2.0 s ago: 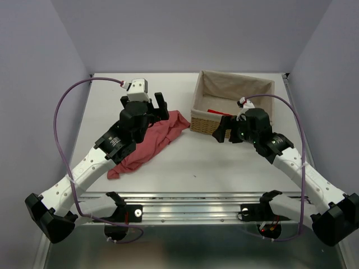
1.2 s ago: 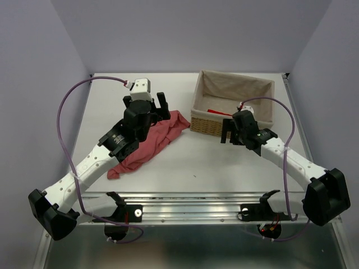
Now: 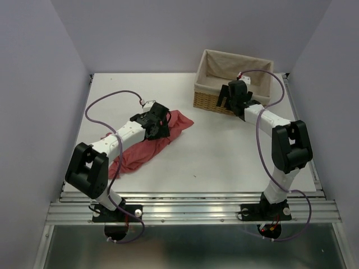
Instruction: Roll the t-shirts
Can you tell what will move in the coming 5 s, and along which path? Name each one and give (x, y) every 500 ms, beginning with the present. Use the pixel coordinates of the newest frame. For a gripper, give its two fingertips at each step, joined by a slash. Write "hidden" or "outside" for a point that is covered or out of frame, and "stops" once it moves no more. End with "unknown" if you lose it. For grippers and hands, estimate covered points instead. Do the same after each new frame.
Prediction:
salmon red t-shirt: (144, 143) (147, 141) (185, 151) (194, 154) (195, 152) (186, 144) (150, 131) (157, 137) (165, 143) stops
robot's left gripper: (146, 138)/(163, 135) (162, 142)/(162, 142) (205, 142)/(210, 143) (161, 135)/(174, 133) (139, 151)/(150, 146) (135, 123)/(135, 123) (141, 76)/(141, 76) (205, 142)/(213, 145) (152, 129)/(165, 126) (136, 136)/(150, 132) (132, 153)/(142, 147)
robot's right gripper: (222, 101)/(238, 105) (221, 104)/(237, 109) (230, 104)/(246, 110) (227, 119)/(244, 123) (204, 137)/(222, 136) (209, 130)/(227, 131) (221, 115)/(239, 121) (237, 113)/(255, 121) (224, 125)/(241, 130) (199, 147)/(215, 147) (198, 153)/(207, 152)

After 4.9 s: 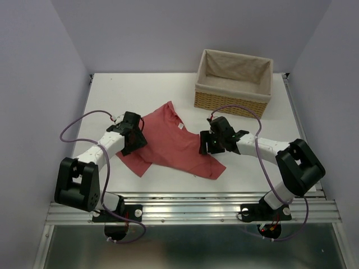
salmon red t-shirt: (167, 143) (166, 141) (158, 128) (173, 129) (185, 132) (185, 132) (185, 132) (184, 132) (174, 127) (167, 117) (166, 117)
robot's left gripper: (130, 152)/(142, 145) (138, 141)/(138, 141) (128, 99)/(128, 99) (132, 89)/(144, 86) (133, 109)/(143, 107) (141, 143)/(154, 138) (156, 132)/(166, 128) (158, 132)/(158, 132) (141, 104)/(141, 104) (105, 70)/(105, 70) (98, 66)/(98, 66)
robot's right gripper: (199, 152)/(208, 151) (198, 148)/(198, 148) (200, 127)/(200, 127) (214, 112)/(214, 112) (221, 116)/(238, 120) (221, 149)/(237, 154) (218, 149)/(233, 156) (220, 150)/(224, 152) (223, 143)/(223, 143) (250, 95)/(250, 95) (262, 106)/(262, 106)

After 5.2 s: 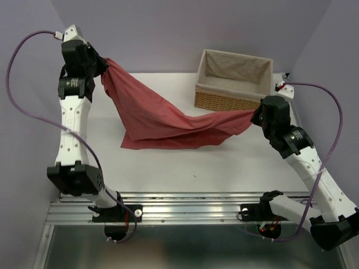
salmon red t-shirt: (165, 118) (173, 126) (173, 126) (173, 126) (173, 126) (173, 126) (174, 127) (173, 129) (173, 129) (173, 129) (170, 127)
robot's left gripper: (104, 61)/(104, 61) (120, 96)/(127, 92) (130, 143)/(137, 139) (134, 140)/(140, 135) (135, 137)/(139, 134) (134, 127)/(134, 127) (125, 105)/(125, 105) (123, 101)/(123, 101) (125, 103)/(125, 103) stops
robot's right gripper: (258, 110)/(258, 110) (243, 147)/(243, 147) (238, 148)/(238, 148) (237, 147)/(237, 147) (236, 148)/(236, 148) (235, 148)/(236, 148) (235, 145)/(252, 153) (229, 150)/(245, 159) (227, 155)/(240, 165) (229, 156)/(229, 156) (232, 136)/(232, 136)

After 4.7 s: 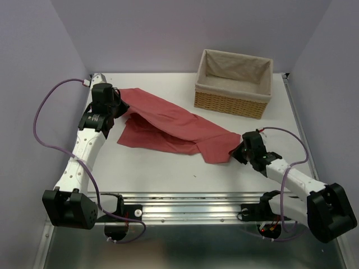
salmon red t-shirt: (173, 129) (168, 126) (172, 119) (175, 112) (178, 116) (181, 137) (184, 159) (183, 157) (182, 159) (180, 162) (179, 165)
robot's left gripper: (125, 104)/(125, 104) (122, 97)/(122, 97) (107, 43)/(107, 43) (72, 25)/(72, 25) (12, 33)/(12, 33) (90, 42)/(90, 42) (128, 99)/(128, 99) (132, 90)/(132, 90) (132, 89)/(132, 89) (129, 97)/(129, 97) (123, 107)/(123, 107)
robot's right gripper: (230, 152)/(230, 152) (237, 121)/(237, 121) (261, 64)/(261, 64) (310, 43)/(310, 43) (349, 36)/(349, 36) (296, 63)/(296, 63) (250, 112)/(250, 112) (247, 116)/(247, 116) (243, 135)/(243, 135) (238, 139)/(238, 139) (236, 150)/(236, 150)

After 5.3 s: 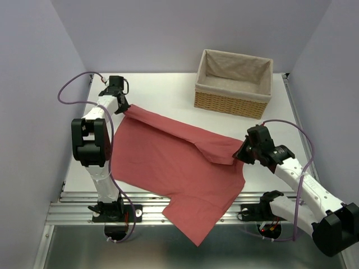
salmon red t-shirt: (177, 166) (177, 168) (177, 169) (177, 169) (179, 168) (187, 159) (185, 157) stops
robot's left gripper: (122, 111)/(122, 111) (120, 114)/(120, 114) (117, 118)/(121, 116) (130, 109)/(136, 107) (142, 121)/(147, 119) (149, 111)/(153, 109) (142, 104)/(147, 102) (141, 129)/(146, 127) stops
robot's right gripper: (234, 155)/(234, 155) (232, 158)/(232, 158) (224, 165)/(233, 169) (225, 153)/(234, 157) (234, 148)/(241, 152) (240, 133)/(247, 138) (240, 129)/(251, 134) (211, 162)/(221, 161) (218, 163)/(218, 163) (214, 163)/(214, 163) (215, 163)/(224, 162)

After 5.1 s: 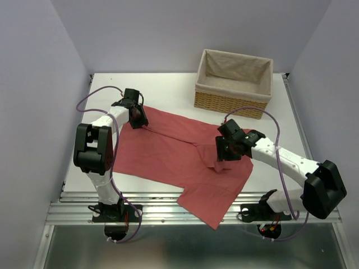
salmon red t-shirt: (185, 157) (185, 157) (185, 157) (186, 157) (186, 157) (186, 157) (186, 157) (187, 156) (190, 149) (191, 143) (190, 143)
robot's left gripper: (142, 127)/(147, 125) (143, 125)/(148, 123) (145, 118)/(150, 116) (146, 121)/(151, 119) (146, 120)/(151, 118) (147, 119)/(151, 117) (148, 116)/(152, 114) (149, 120)/(153, 118) (150, 111)/(154, 109) (148, 106)/(153, 104) (140, 100)/(145, 97)
robot's right gripper: (218, 159)/(228, 158) (243, 139)/(250, 143) (244, 141)/(247, 143) (246, 139)/(250, 141) (250, 136)/(253, 138) (248, 135)/(252, 137) (245, 137)/(249, 139) (245, 138)/(249, 140) (249, 130)/(253, 133) (250, 127)/(258, 132) (212, 142)/(223, 146)

